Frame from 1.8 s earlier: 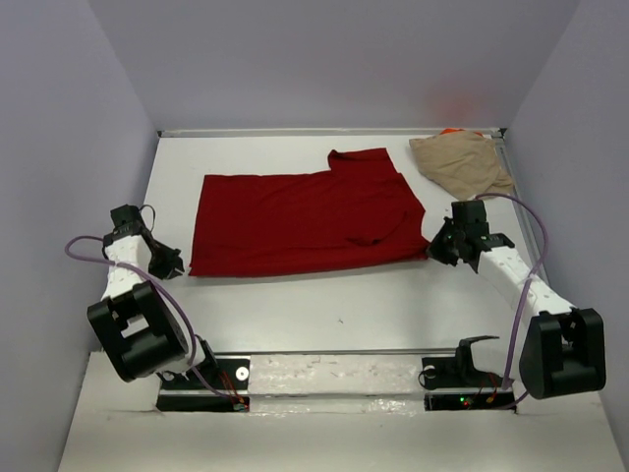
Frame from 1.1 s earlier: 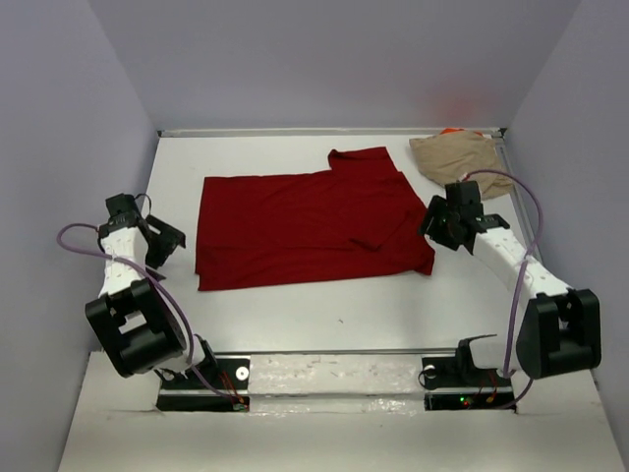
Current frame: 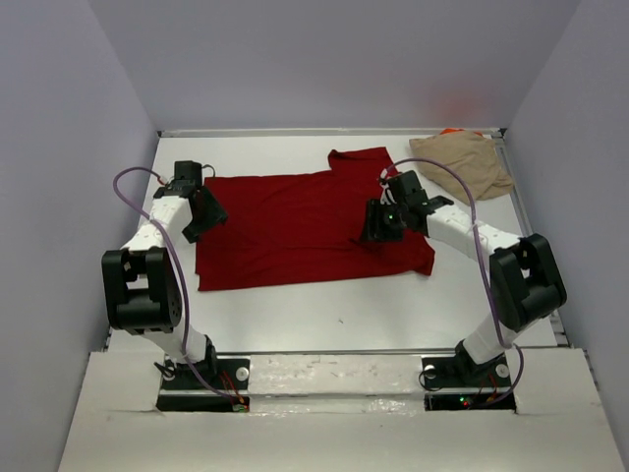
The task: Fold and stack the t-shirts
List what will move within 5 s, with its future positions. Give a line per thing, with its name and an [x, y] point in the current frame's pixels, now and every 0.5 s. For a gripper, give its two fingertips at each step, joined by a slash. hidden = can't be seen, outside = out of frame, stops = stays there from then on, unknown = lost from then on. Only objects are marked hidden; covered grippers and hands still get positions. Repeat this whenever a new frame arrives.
dark red t-shirt: [314, 224] [314, 224] [314, 224] [314, 224] [312, 222] [309, 219] [309, 218] [308, 218] [308, 216] [308, 216] [302, 213]
robot's left gripper: [202, 237]/[221, 224] [201, 237]/[221, 224] [197, 233]/[218, 220] [196, 232]/[216, 219] [197, 233]/[217, 221] [199, 237]/[219, 224] [213, 237]/[234, 227] [215, 236]/[237, 227] [218, 236]/[238, 228] [221, 237]/[241, 229] [225, 237]/[245, 230]
robot's right gripper: [360, 240]/[373, 240] [366, 248]/[380, 249] [365, 249]/[376, 250] [364, 242]/[366, 242] [364, 227]/[364, 227] [360, 206]/[360, 206] [369, 211]/[369, 211] [362, 205]/[362, 205] [354, 199]/[354, 199] [350, 200]/[350, 200] [337, 182]/[346, 178]

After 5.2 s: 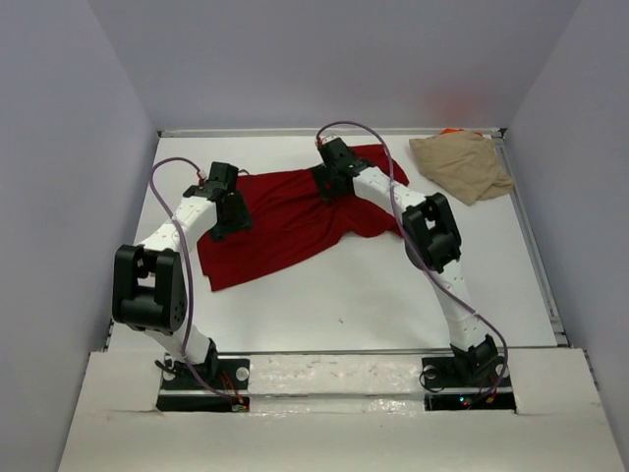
dark red t-shirt: [300, 211] [303, 212] [303, 212] [303, 212] [303, 212] [305, 214] [309, 216] [313, 219] stops
robot's left gripper: [226, 237]/[246, 230] [226, 236]/[246, 229] [227, 236]/[247, 229] [226, 233]/[246, 226] [226, 233]/[248, 225] [226, 231]/[249, 223] [225, 228]/[249, 219] [223, 229]/[248, 220] [232, 228]/[254, 220] [241, 226]/[249, 223] [245, 239]/[246, 238]
robot's right gripper: [332, 192]/[356, 181] [361, 180]/[391, 173] [392, 227]/[392, 227] [386, 205]/[386, 205] [387, 218]/[387, 218] [390, 228]/[390, 228] [398, 246]/[398, 246] [407, 265]/[407, 265] [383, 197]/[383, 197] [378, 217]/[378, 217] [379, 224]/[379, 224]

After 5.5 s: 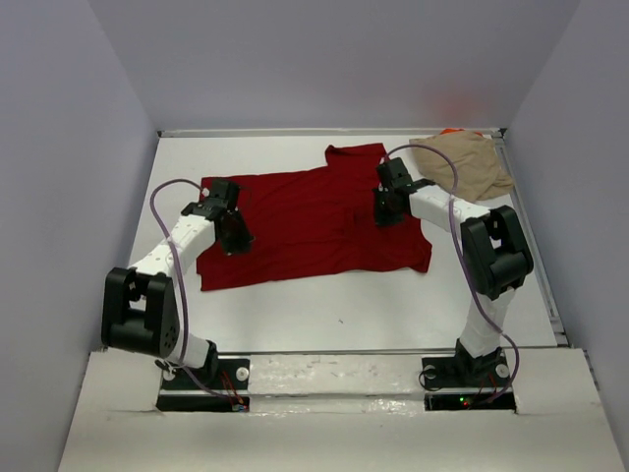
dark red t-shirt: [313, 220] [313, 220] [315, 227] [316, 234] stops
robot's left gripper: [249, 250]/[249, 250] [265, 261]/[265, 261] [270, 267]/[270, 267] [261, 284]/[261, 284] [250, 253]/[250, 253] [263, 195]/[263, 195] [239, 179]/[239, 179] [237, 177]/[237, 177] [240, 177]/[240, 177] [244, 183]/[244, 183] [247, 190]/[247, 190]
robot's right gripper: [379, 224]/[379, 224] [379, 234]/[379, 234] [377, 243]/[377, 243] [384, 263]/[384, 263] [383, 252]/[383, 252] [368, 161]/[385, 162] [384, 168]/[397, 170] [394, 157]/[402, 161] [387, 160]/[393, 164] [380, 165]/[386, 168] [385, 169]/[387, 170]

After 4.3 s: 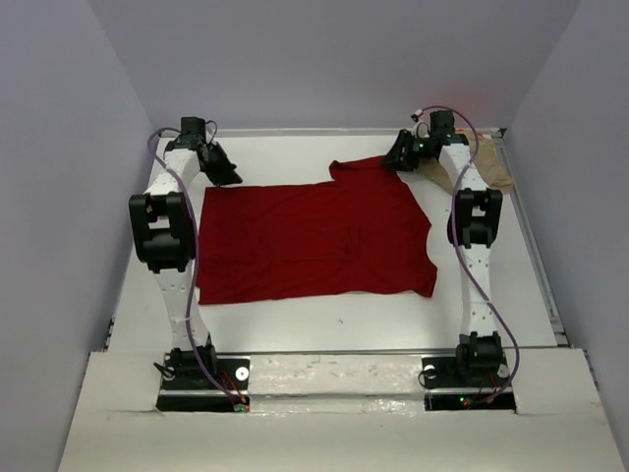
dark red t-shirt: [316, 236] [316, 236] [316, 236] [316, 236] [316, 236] [316, 236] [316, 236] [316, 236] [317, 240] [317, 244] [317, 249]
robot's left gripper: [241, 180]/[241, 180] [248, 184]/[248, 184] [248, 193]/[248, 193] [250, 177]/[250, 177] [247, 211]/[247, 211] [246, 241]/[246, 241] [244, 263]/[244, 263] [248, 283]/[248, 283] [259, 281]/[259, 281] [267, 289]/[267, 289] [262, 305]/[262, 305]
robot's right gripper: [380, 164]/[386, 168] [382, 166]/[387, 169] [389, 172]/[389, 172] [381, 155]/[393, 157] [371, 209]/[371, 209] [388, 248]/[388, 248] [383, 242]/[383, 242] [381, 242]/[381, 242] [379, 242]/[379, 242] [375, 257]/[375, 257] [380, 273]/[380, 273]

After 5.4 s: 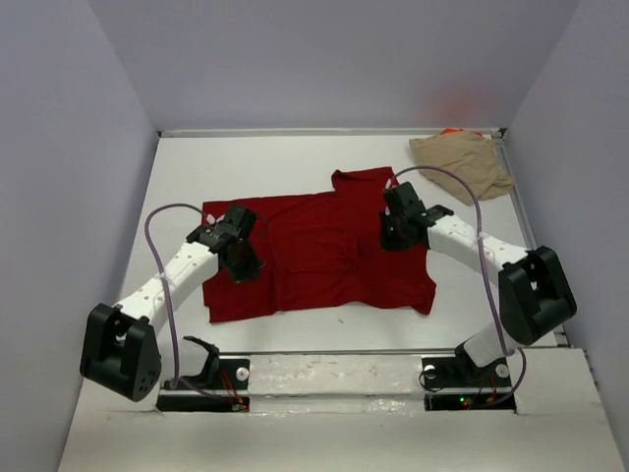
robot's left gripper: [256, 276]/[256, 276] [263, 218]/[263, 218] [243, 226]/[243, 226] [237, 211]/[237, 211] [235, 201]/[235, 201] [234, 201]/[234, 201] [233, 201]/[233, 201] [230, 199]/[230, 199] [230, 202]/[230, 202] stops
robot's right gripper: [382, 247]/[382, 247] [371, 181]/[382, 181] [383, 193]/[383, 193] [381, 179]/[391, 181] [389, 159]/[397, 162] [386, 170]/[394, 173] [389, 171]/[397, 174] [387, 175]/[394, 178] [387, 175]/[393, 177] [394, 177]/[394, 177] [393, 175]/[397, 176]

